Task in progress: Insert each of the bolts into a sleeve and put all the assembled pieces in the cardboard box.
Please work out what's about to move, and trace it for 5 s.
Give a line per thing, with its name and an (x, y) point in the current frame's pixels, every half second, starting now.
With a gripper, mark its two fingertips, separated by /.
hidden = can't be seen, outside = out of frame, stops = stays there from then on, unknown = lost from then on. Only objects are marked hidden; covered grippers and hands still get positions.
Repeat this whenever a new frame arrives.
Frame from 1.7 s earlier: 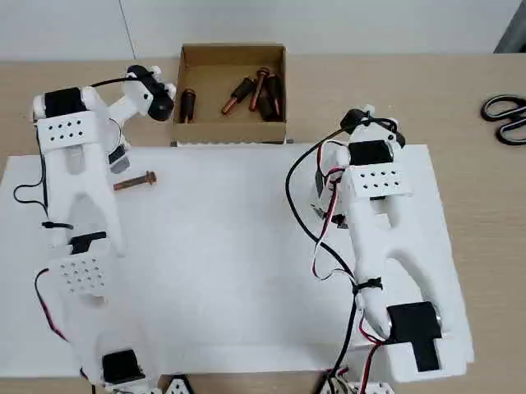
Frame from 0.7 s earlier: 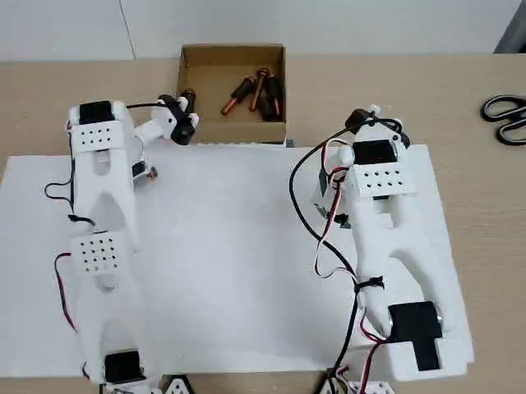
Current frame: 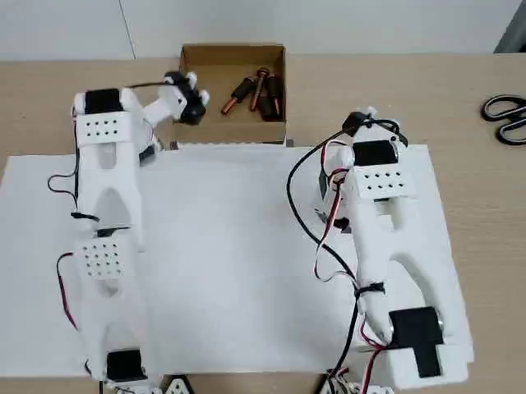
copper-colored bolt: hidden hidden hidden (155, 153) (183, 185) (206, 214) (217, 219) (224, 223) (224, 224) (229, 229) (234, 239)
black sleeve: hidden hidden hidden hidden (265, 238) (242, 251) (242, 252) (243, 253) (242, 250) stops
left gripper: (140, 153)/(142, 163) (142, 150)/(150, 156) (144, 147)/(157, 149) (146, 144)/(164, 142) (170, 173)/(185, 168) (194, 203)/(209, 198) (203, 207)/(219, 203) (209, 210)/(226, 206) (209, 211)/(225, 207) (215, 217)/(232, 213) (221, 226)/(243, 224)
right gripper: (324, 199)/(318, 209) (316, 206)/(318, 210) (308, 213)/(317, 212) (301, 220)/(316, 213) (256, 240)/(273, 230) (233, 252)/(249, 241) (232, 252)/(249, 242) (232, 252)/(249, 242) (232, 251)/(248, 240) (232, 247)/(249, 235) (231, 243)/(246, 231)

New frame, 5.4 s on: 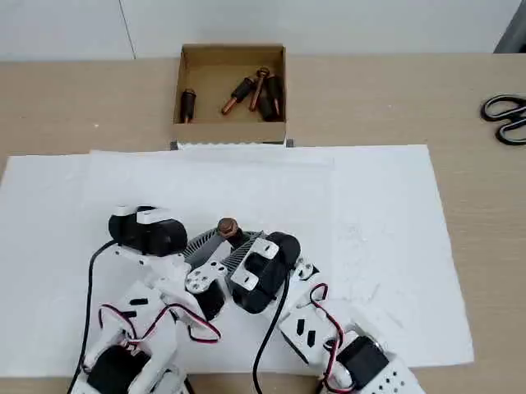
copper-colored bolt: (239, 244) (244, 247) (256, 223) (285, 162) hidden hidden hidden hidden hidden (246, 108) (246, 108)
black sleeve: (242, 245) (244, 246) (256, 222) (285, 163) hidden hidden hidden hidden hidden (246, 114) (246, 114)
bolt with black sleeve: (239, 94) (239, 94) (239, 94) (239, 94) hidden hidden hidden hidden hidden (218, 85) (218, 85)
left gripper: (224, 227)/(261, 232) (208, 215)/(237, 220) (186, 211)/(201, 213) (161, 220)/(170, 220) (150, 223)/(158, 223) stops
right gripper: (230, 243)/(246, 231) (232, 244)/(248, 231) (242, 222)/(260, 209) (269, 164)/(289, 155) (269, 132)/(291, 124) (253, 118)/(274, 110) (236, 103)/(257, 96) (241, 89)/(261, 80) (262, 75)/(278, 64) (287, 76)/(302, 65) (326, 134)/(342, 129)

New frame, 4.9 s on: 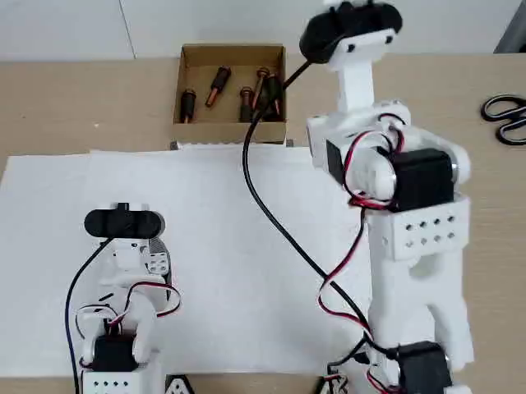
right gripper: (322, 125)/(339, 120) (339, 171)/(356, 167) (347, 221)/(360, 216) (334, 231)/(344, 227) (330, 228)/(339, 225) stops

